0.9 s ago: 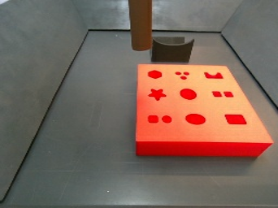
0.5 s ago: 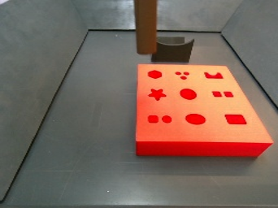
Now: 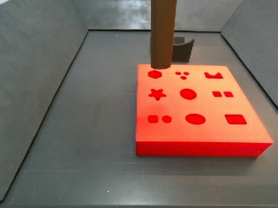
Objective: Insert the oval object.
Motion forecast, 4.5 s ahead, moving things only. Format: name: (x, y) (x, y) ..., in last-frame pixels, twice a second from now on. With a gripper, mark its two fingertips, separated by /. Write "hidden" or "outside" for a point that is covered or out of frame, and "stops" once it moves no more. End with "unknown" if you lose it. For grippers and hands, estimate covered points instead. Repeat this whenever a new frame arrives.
brown oval peg: (162, 32) (175, 36) (187, 40) (211, 44) (227, 49) (228, 55) (223, 64) (216, 73) (210, 81) (203, 95)
robot gripper: outside outside outside outside (223, 21)/(260, 18) (222, 32)/(259, 30) (215, 43)/(249, 43) (209, 53)/(242, 53) (203, 62)/(235, 63) (196, 83)/(225, 85)

